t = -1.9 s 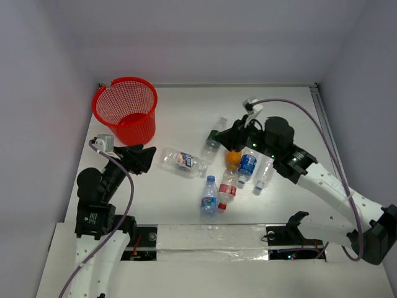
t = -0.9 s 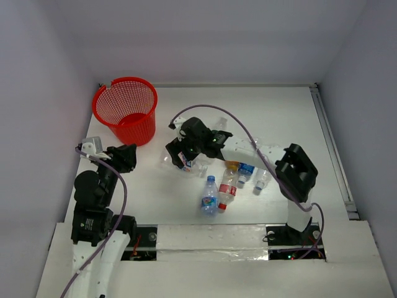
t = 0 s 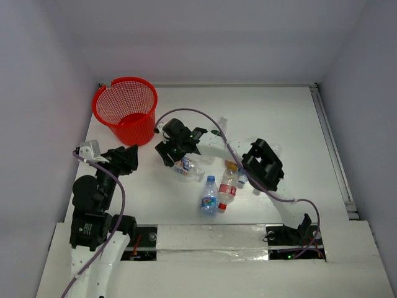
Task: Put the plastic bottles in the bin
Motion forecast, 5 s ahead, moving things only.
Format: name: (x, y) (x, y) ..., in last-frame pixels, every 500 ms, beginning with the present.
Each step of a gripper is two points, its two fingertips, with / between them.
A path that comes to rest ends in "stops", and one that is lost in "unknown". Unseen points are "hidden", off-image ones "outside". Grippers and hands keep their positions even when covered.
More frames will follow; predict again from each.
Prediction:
clear bottle with white and blue label: (182, 164) (167, 140) (153, 107) (143, 90) (141, 105) (141, 117) (135, 117) (135, 120) stops
small bluish bottle with blue cap: (210, 197) (210, 197) (210, 197) (210, 197) (210, 197) (210, 197) (210, 197) (210, 196) (206, 192) (198, 172) (182, 140)
left gripper: (135, 145)/(138, 147) (134, 146)/(137, 147) (134, 146)/(137, 148) (134, 147)/(138, 148) (141, 147)/(144, 148) (172, 160)/(174, 162) (205, 179)/(205, 190) (209, 174)/(209, 199) (205, 176)/(206, 195) (195, 161)/(202, 167) (177, 132)/(184, 135)
right gripper: (156, 148)/(169, 166) (153, 133)/(164, 142) (143, 95)/(154, 105) (134, 75)/(146, 88) (140, 80)/(149, 90) (181, 96)/(184, 100) (217, 141)/(226, 148) (229, 173)/(250, 184) (228, 181)/(246, 189) (225, 183)/(241, 188) (219, 187)/(237, 191)

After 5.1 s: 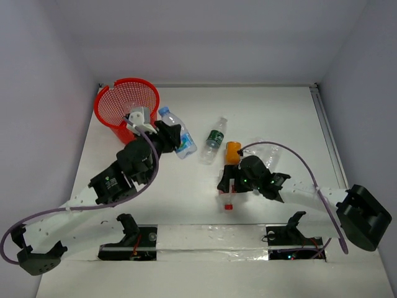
small bluish bottle with blue cap: (179, 134) (155, 92) (130, 97) (129, 112) (129, 121) stops
bottle with red label and cap: (228, 188) (222, 191) (219, 181) (185, 129) (146, 85) (137, 98) (138, 115) stops
bottle with green label: (214, 141) (214, 141) (214, 141) (214, 141) (214, 141) (214, 141) (214, 141) (214, 141) (214, 141) (215, 143) (208, 135)
left gripper: (174, 126)/(181, 129) (143, 72)/(155, 87) (112, 81)/(133, 87) (100, 85)/(123, 82) (96, 91)/(121, 83) (105, 89)/(132, 87) (132, 95)/(155, 95) (189, 114)/(207, 117) (210, 123)/(225, 126) (212, 129)/(225, 132) (205, 121)/(217, 122)
right gripper: (218, 188)/(236, 191) (218, 189)/(230, 195) (216, 181)/(230, 189) (181, 131)/(196, 143) (141, 87)/(156, 102) (136, 87)/(149, 100) (171, 95)/(183, 110) (231, 115)/(239, 132) (245, 138)/(258, 156) (234, 150)/(250, 164) (228, 153)/(243, 164)

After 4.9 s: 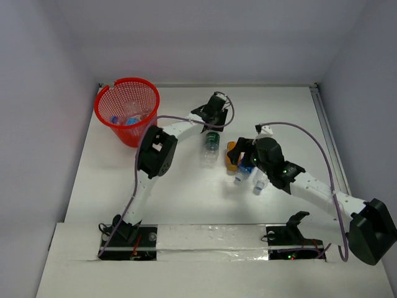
bottle with green label: (212, 142) (193, 108) (156, 92) (132, 94) (127, 100) (127, 102) (128, 102) (128, 102) (127, 102) (125, 100) (124, 100)
small orange bottle: (233, 156) (233, 156) (232, 156) (230, 156) (226, 154) (222, 145) (187, 118) (157, 97) (144, 92) (143, 103) (142, 106)
left gripper: (210, 129)/(222, 130) (184, 90)/(197, 90) (139, 68)/(153, 68) (92, 62)/(121, 66) (87, 65)/(124, 72) (87, 73)/(125, 72) (88, 71)/(115, 67) (90, 102)/(121, 91) (103, 110)/(134, 101) (117, 107)/(148, 103) (200, 117)/(213, 128)
right gripper: (228, 153)/(243, 166) (226, 150)/(240, 155) (223, 150)/(237, 152) (221, 152)/(234, 153) (217, 150)/(232, 152) (213, 138)/(229, 144) (178, 110)/(194, 121) (148, 87)/(164, 100) (136, 83)/(149, 94) (143, 87)/(156, 100) (230, 93)/(237, 112)

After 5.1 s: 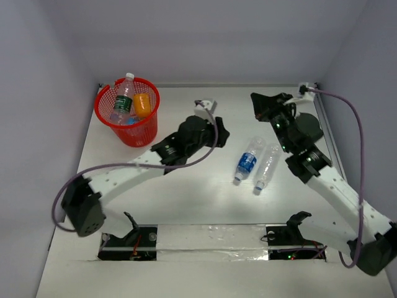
bottle with dark blue label: (248, 160) (248, 160) (248, 160) (237, 156) (220, 131) (185, 94) (145, 70) (124, 78) (98, 75) (73, 83) (105, 93)
clear unlabelled bottle: (267, 167) (267, 167) (267, 167) (267, 167) (267, 167) (266, 168) (265, 167) (266, 156) (241, 151) (233, 156) (230, 156)
left gripper: (220, 119)/(228, 134) (245, 144)/(257, 151) (245, 148)/(258, 153) (234, 144)/(247, 148) (217, 110)/(230, 119) (173, 67)/(193, 76) (119, 42)/(148, 50) (99, 48)/(123, 60) (75, 49)/(90, 65) (52, 67)/(62, 86) (90, 83)/(102, 96)
right gripper: (252, 94)/(257, 115) (264, 122)/(270, 143) (261, 133)/(272, 152) (269, 143)/(281, 157) (270, 150)/(282, 160) (266, 150)/(279, 159) (262, 147)/(277, 156) (262, 137)/(276, 145) (234, 135)/(248, 146) (224, 142)/(239, 153) (221, 141)/(237, 154)

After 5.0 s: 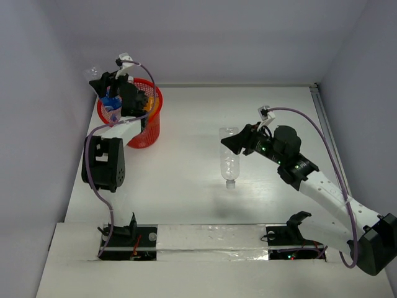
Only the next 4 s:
bottle with dark blue label: (105, 93) (109, 107) hidden (109, 106) (109, 106) (110, 99) (121, 97) stops
clear unlabelled bottle: (230, 156) (228, 156) (213, 148) (180, 106) (143, 81) (134, 98) (133, 106) stops
left gripper: (90, 83)/(102, 96) (87, 91)/(102, 103) (66, 71)/(107, 40) (86, 98)/(115, 86) (95, 137)/(119, 129) (100, 137)/(124, 131) stops
right gripper: (221, 141)/(237, 154) (220, 142)/(236, 155) (204, 132)/(220, 144) (171, 89)/(187, 104) (135, 63)/(148, 80) (125, 90)/(135, 108) (124, 106)/(131, 121) (127, 98)/(137, 117) (136, 94)/(147, 115)

